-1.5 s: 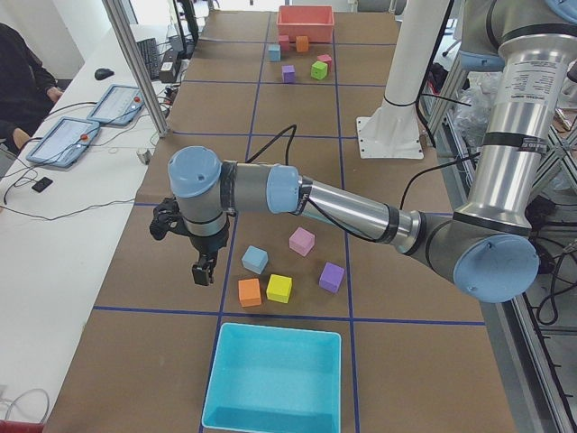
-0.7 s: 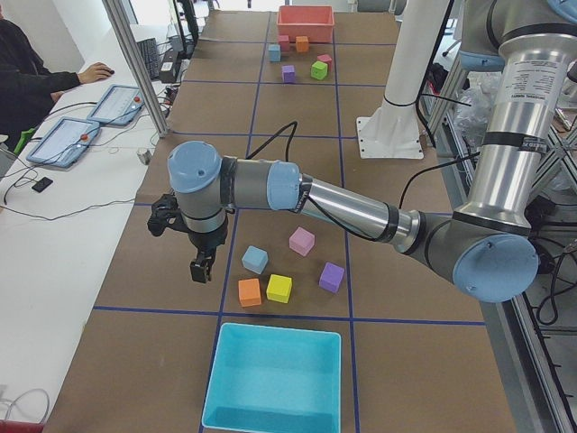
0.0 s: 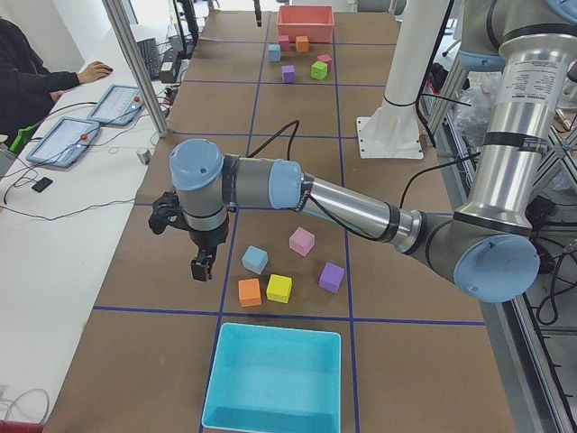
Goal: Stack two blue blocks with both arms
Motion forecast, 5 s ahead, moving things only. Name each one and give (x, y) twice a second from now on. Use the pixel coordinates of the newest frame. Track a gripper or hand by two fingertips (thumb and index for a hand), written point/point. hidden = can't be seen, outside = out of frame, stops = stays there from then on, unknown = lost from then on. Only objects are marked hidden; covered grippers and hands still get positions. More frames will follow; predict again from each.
light blue block: (274, 52) (274, 52) (274, 52) (274, 52) (274, 52) (274, 52) (274, 52) (275, 52) (273, 50) (269, 46) (265, 42)
hand on the left: (104, 67)/(113, 69) (104, 67)/(113, 69) (104, 67)/(113, 69) (105, 68)/(114, 70) (105, 69)/(115, 71) (105, 69)/(115, 71) (105, 68)/(115, 71) (104, 68)/(114, 71) (113, 62)/(123, 65) (128, 53)/(138, 55) (143, 43)/(153, 46)
robot's right gripper: (260, 27)/(259, 19) (266, 38)/(265, 30) (265, 49)/(265, 41) (266, 51)/(266, 43) (269, 53)/(268, 44) (273, 54)/(272, 46) (276, 55)/(275, 47) (275, 56)/(274, 48) (275, 57)/(274, 52) (274, 57)/(273, 53) (264, 46)/(264, 42)

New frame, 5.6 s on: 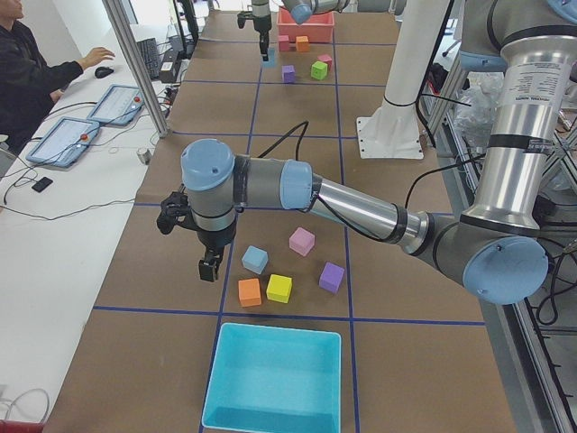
light blue block: (268, 58) (270, 85) (273, 113) (276, 129) stops
hand on the left: (105, 52)/(114, 55) (104, 59)/(113, 62) (103, 66)/(112, 69) stops
robot's left gripper: (214, 276)/(227, 243) (216, 278)/(228, 245) (218, 280)/(230, 246) (218, 280)/(231, 247) (219, 280)/(231, 247) (215, 273)/(226, 240) (209, 251)/(220, 221) (204, 246)/(216, 219) (209, 244)/(221, 219) (212, 253)/(224, 229) (216, 259)/(229, 236)
robot's right gripper: (266, 60)/(267, 55) (272, 94)/(273, 88) (272, 122)/(273, 115) (275, 133)/(275, 125) (275, 134)/(276, 124) (263, 123)/(264, 111) (236, 79)/(237, 69) (230, 24)/(229, 15) outside outside outside

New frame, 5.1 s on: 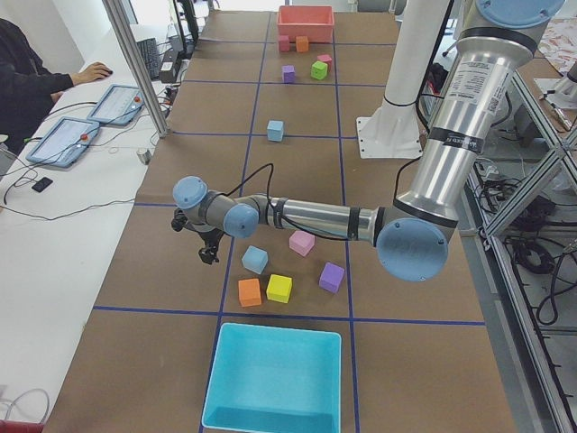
light blue block: (255, 260) (255, 260) (255, 260) (255, 260) (255, 260) (255, 260) (255, 260) (255, 260) (254, 261) (256, 224) (258, 178)
robot's left gripper: (217, 260)/(229, 236) (226, 266)/(237, 242) (230, 262)/(240, 239) (235, 264)/(245, 241) (244, 265)/(253, 243) (246, 269)/(256, 246) (247, 270)/(256, 250) (251, 271)/(259, 253) (252, 270)/(258, 255) (246, 251)/(252, 236) (236, 181)/(240, 167)

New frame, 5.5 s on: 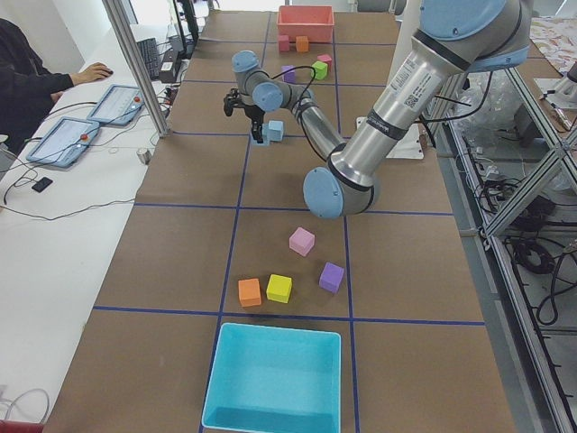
light blue block: (260, 135) (267, 112) (273, 112) (276, 115) stops
robot's left gripper: (261, 143)/(262, 131) (268, 120)/(269, 110) (272, 120)/(274, 111) (275, 123)/(277, 114) (277, 125)/(280, 116) (277, 125)/(280, 116) (276, 125)/(278, 116) (275, 126)/(278, 117) (273, 127)/(276, 118) (272, 127)/(276, 114) (266, 116)/(271, 102)

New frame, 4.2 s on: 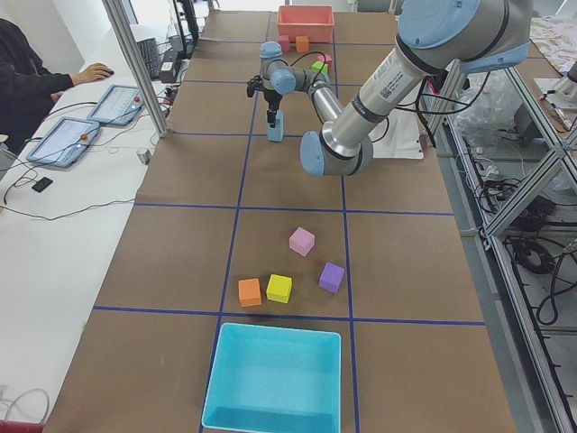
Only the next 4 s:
hand on the left: (104, 69)/(114, 72) (104, 69)/(114, 72) (104, 68)/(114, 71) (104, 68)/(114, 72) (104, 68)/(114, 72) (104, 68)/(114, 72) (104, 69)/(114, 72) (80, 82)/(88, 87) (56, 96)/(63, 101)
robot's left gripper: (273, 128)/(276, 116) (271, 124)/(276, 111) (260, 111)/(264, 96) (232, 126)/(239, 108) (206, 183)/(217, 161) (194, 235)/(209, 209) (194, 269)/(211, 241) (201, 284)/(217, 254) (204, 297)/(218, 267)

